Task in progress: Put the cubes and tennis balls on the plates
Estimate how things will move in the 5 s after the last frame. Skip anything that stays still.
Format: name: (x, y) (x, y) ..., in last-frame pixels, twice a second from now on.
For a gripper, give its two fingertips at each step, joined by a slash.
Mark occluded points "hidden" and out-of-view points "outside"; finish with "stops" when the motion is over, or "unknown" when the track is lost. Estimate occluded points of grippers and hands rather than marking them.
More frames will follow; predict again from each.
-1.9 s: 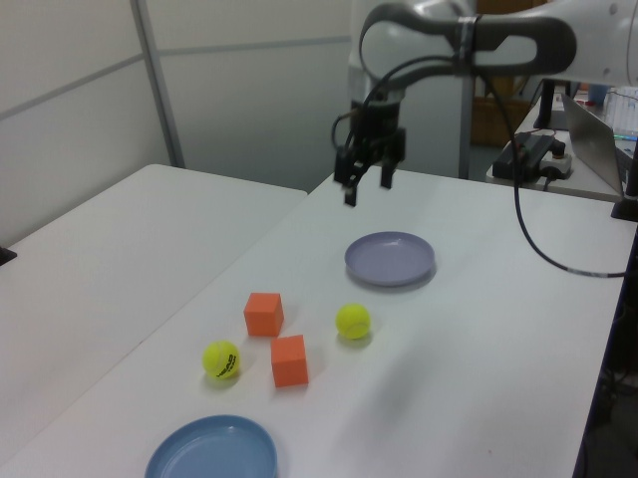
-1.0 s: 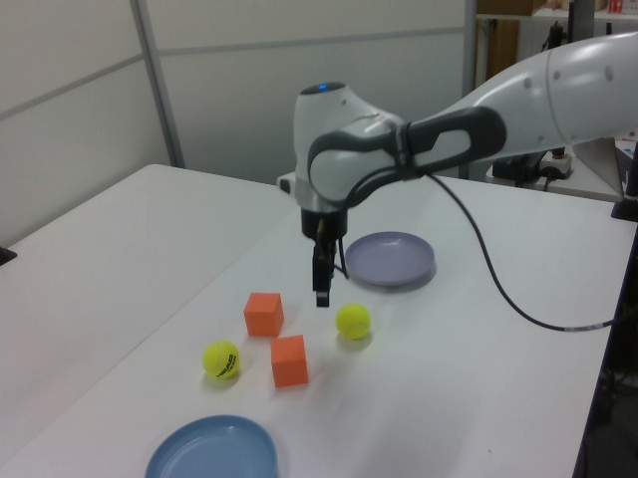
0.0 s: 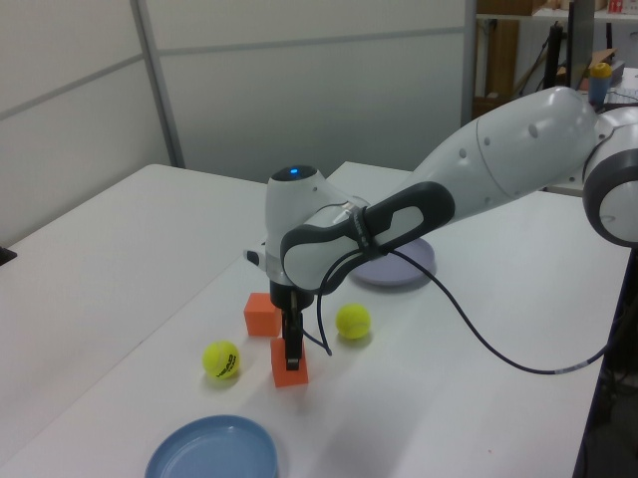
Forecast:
orange cube: (289, 361) (288, 364) (256, 364) (228, 413) (218, 445) (218, 454) stops
gripper: (292, 336)/(293, 368) (289, 353)/(290, 380) (265, 345)/(261, 368) (229, 396)/(219, 426) (220, 431)/(207, 464) (214, 411)/(188, 455) (233, 312)/(213, 347) (270, 271)/(254, 298) (283, 275)/(267, 300) (284, 278)/(268, 304) (281, 290)/(266, 316)

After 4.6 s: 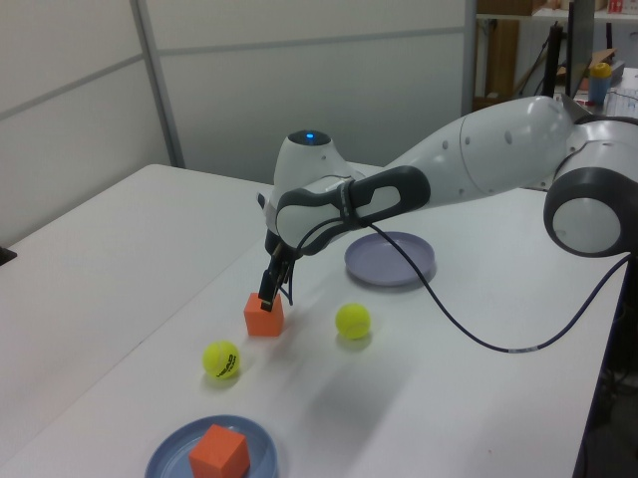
orange cube: (264, 315) (264, 315) (263, 313) (244, 285) (224, 346) (225, 396) (222, 408) (222, 419) stops
gripper: (284, 282)/(268, 308) (281, 294)/(266, 320) (275, 305)/(264, 324) (256, 269)/(243, 285) (237, 340)/(216, 363) (238, 381)/(215, 408) (232, 393)/(208, 421) (233, 404)/(210, 433) (231, 391)/(194, 435) (229, 311)/(185, 339) (242, 315)/(202, 338)

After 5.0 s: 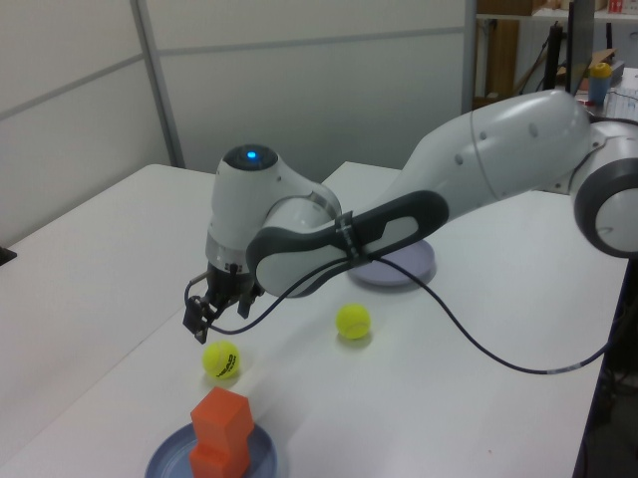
yellow tennis ball with black logo: (221, 360) (221, 360) (221, 360) (221, 330) (262, 273) (338, 224) (366, 247) (391, 249) (412, 250) (419, 250) (419, 250)
gripper: (242, 315)/(202, 338) (242, 332)/(205, 355) (242, 341)/(206, 364) (237, 350)/(211, 367) (273, 255)/(247, 266) (362, 223)/(337, 232) (376, 241)/(351, 251) (382, 224)/(350, 240) (379, 275)/(350, 295) (374, 306)/(346, 328) (367, 317)/(342, 337)

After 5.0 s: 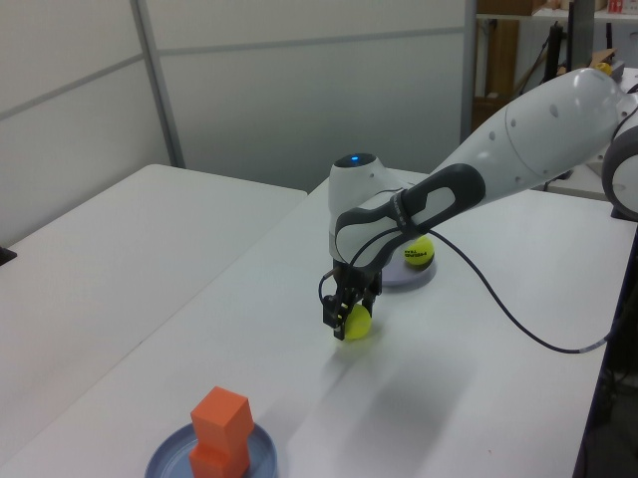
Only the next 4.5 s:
plain yellow tennis ball: (354, 322) (345, 280) (365, 259) (369, 256) (365, 258) stops
gripper: (368, 316)/(341, 337) (356, 280)/(333, 292) (381, 248)/(360, 259) (377, 232)/(349, 246) (375, 199)/(346, 212) (378, 182)/(349, 198) stops

